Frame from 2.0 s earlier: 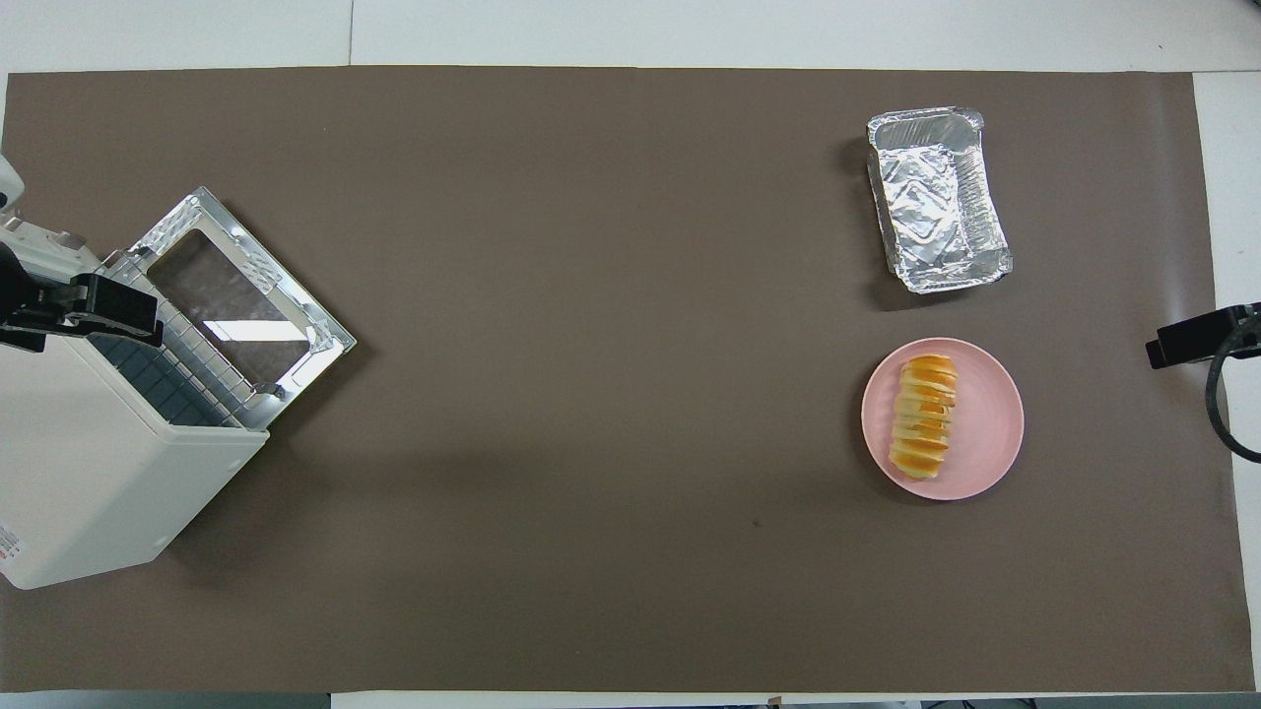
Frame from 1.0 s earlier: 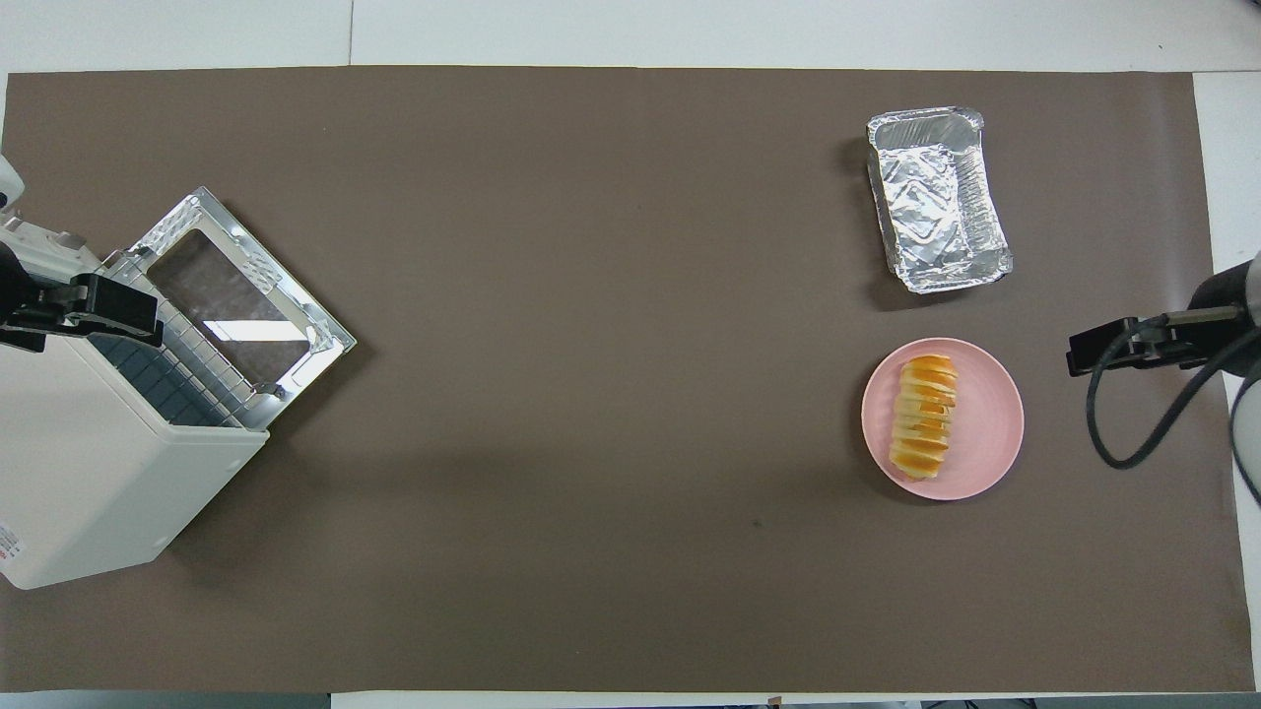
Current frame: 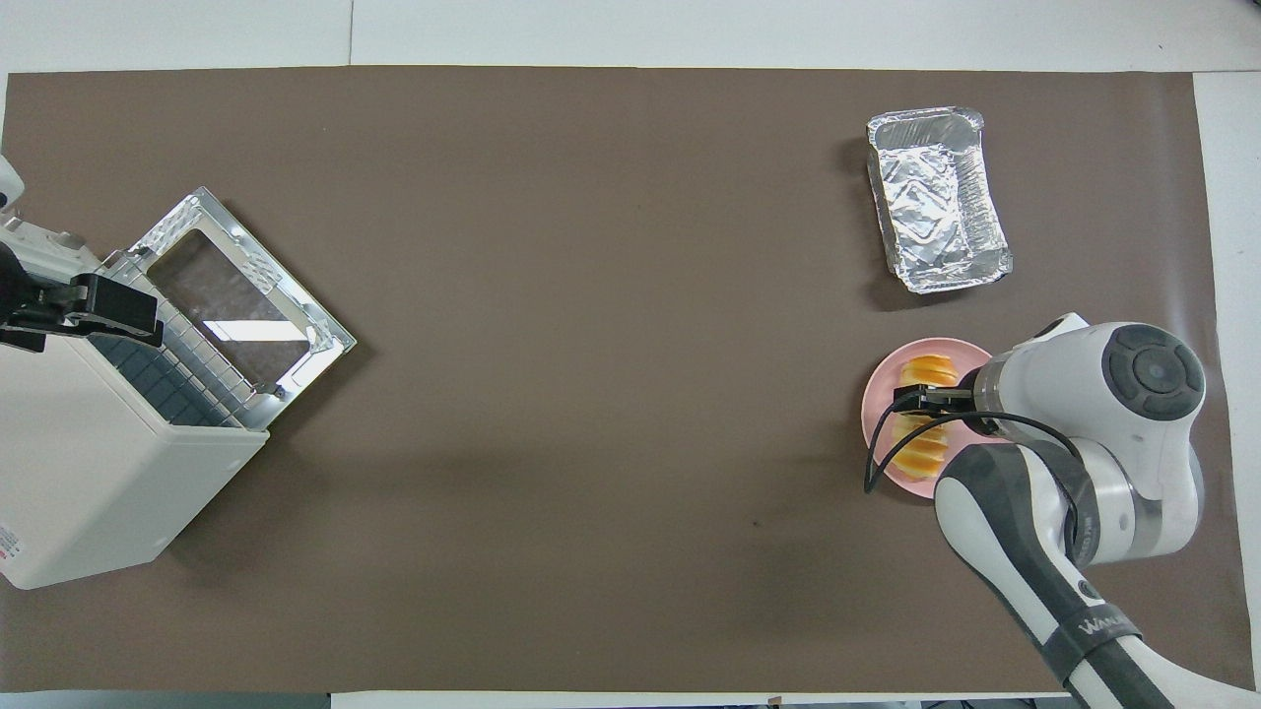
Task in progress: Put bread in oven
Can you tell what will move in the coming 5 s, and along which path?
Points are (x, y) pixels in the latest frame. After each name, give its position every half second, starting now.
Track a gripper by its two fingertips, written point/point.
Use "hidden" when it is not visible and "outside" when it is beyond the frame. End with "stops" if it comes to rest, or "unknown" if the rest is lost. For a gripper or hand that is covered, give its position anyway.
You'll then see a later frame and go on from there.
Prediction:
yellow striped bread loaf: (924, 416) (924, 416) (925, 415) (948, 392) (977, 320) (966, 243) (934, 200) (925, 200) stops
robot's right gripper: (980, 413)/(907, 407) (967, 402)/(897, 393) (946, 400)/(905, 394) (946, 385)/(936, 384) (995, 295)/(984, 295) (969, 212)/(958, 212) (937, 184)/(927, 186) (930, 184)/(916, 187) (982, 186)/(915, 198) (1038, 168)/(969, 192) (1007, 187)/(960, 207)

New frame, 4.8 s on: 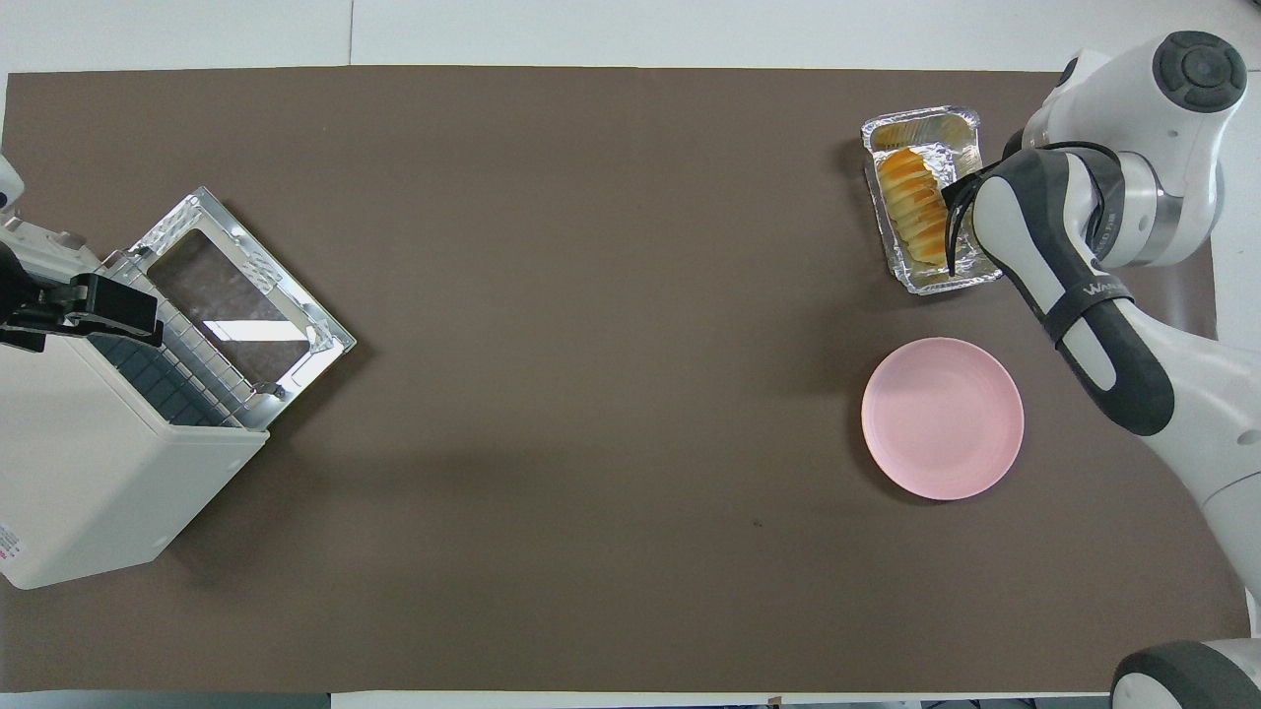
yellow striped bread loaf: (918, 205) (920, 207) (926, 216) (786, 245) (648, 277) (566, 329) (559, 345) stops
aluminium foil tray: (934, 201) (936, 199) (938, 210) (791, 237) (646, 268) (565, 326) (561, 344) stops
robot's left gripper: (148, 332)/(36, 337) (148, 332)/(36, 337) (148, 332)/(36, 337) (148, 332)/(36, 337) (148, 332)/(36, 337) (148, 332)/(36, 337) (148, 332)/(36, 337) (148, 332)/(36, 337) (148, 332)/(36, 337) (167, 338)/(56, 341) (348, 304)/(248, 313)
robot's right gripper: (1016, 176)/(952, 201) (989, 193)/(971, 201) (983, 205)/(983, 205) (919, 210)/(918, 210) (705, 272)/(704, 272) (620, 333)/(619, 333) (624, 348)/(606, 347) (721, 323)/(646, 313) (928, 253)/(846, 253) (1074, 254)/(989, 265) (1192, 320)/(1093, 332)

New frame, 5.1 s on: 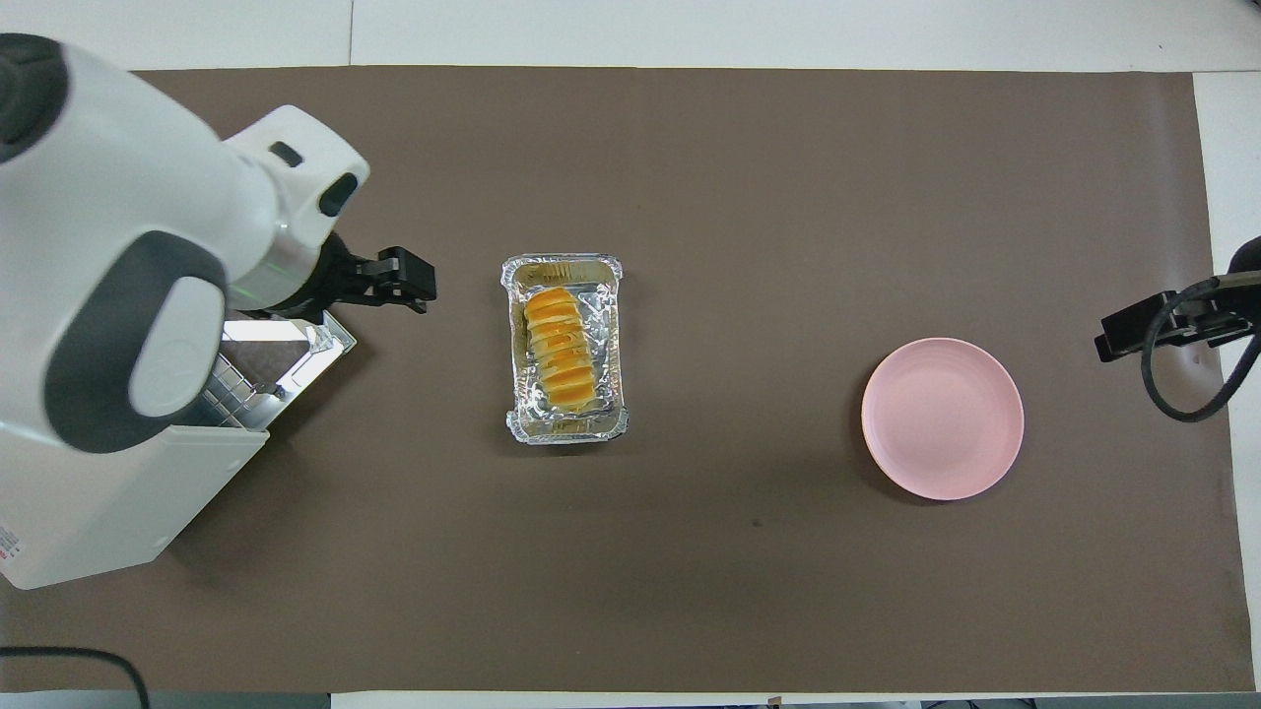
yellow striped bread loaf: (560, 349) (560, 349) (560, 349) (561, 349) (542, 342) (446, 314) (255, 306) (160, 325) (144, 354) stops
aluminium foil tray: (564, 349) (564, 349) (564, 349) (565, 349) (544, 343) (443, 319) (253, 312) (163, 325) (148, 346) stops
robot's left gripper: (410, 298)/(315, 310) (619, 297)/(545, 315) (630, 327)/(587, 337) (634, 344)/(597, 352) (615, 351)/(614, 352) (535, 299)/(533, 300) (269, 254)/(268, 255) (198, 284)/(196, 284) (184, 324)/(182, 325) (179, 328)/(176, 330) (192, 282)/(121, 317)
robot's right gripper: (1207, 334)/(1105, 347) (1248, 322)/(1141, 334) outside/(1159, 330) outside/(1159, 334) outside/(1167, 335) stops

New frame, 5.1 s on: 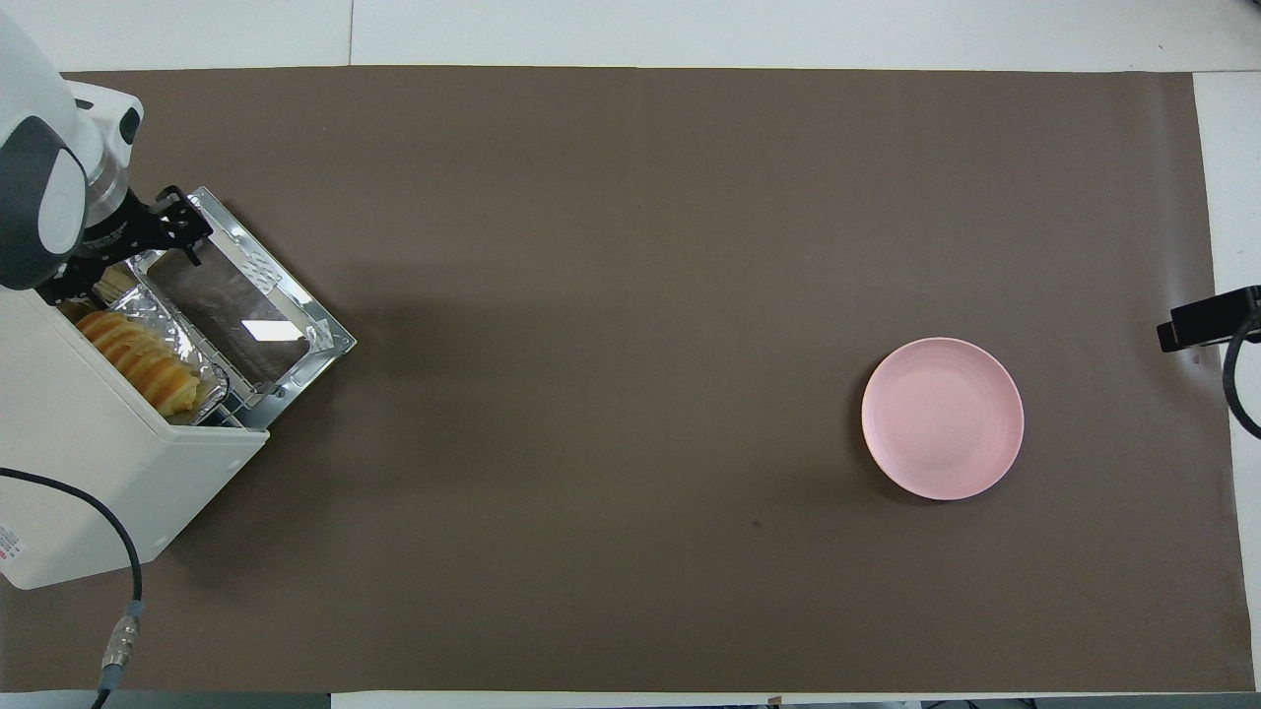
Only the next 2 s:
robot's left gripper: (187, 259)/(101, 300) (113, 286)/(2, 312) (124, 337)/(11, 354) (129, 358)/(18, 371) (138, 357)/(28, 369)

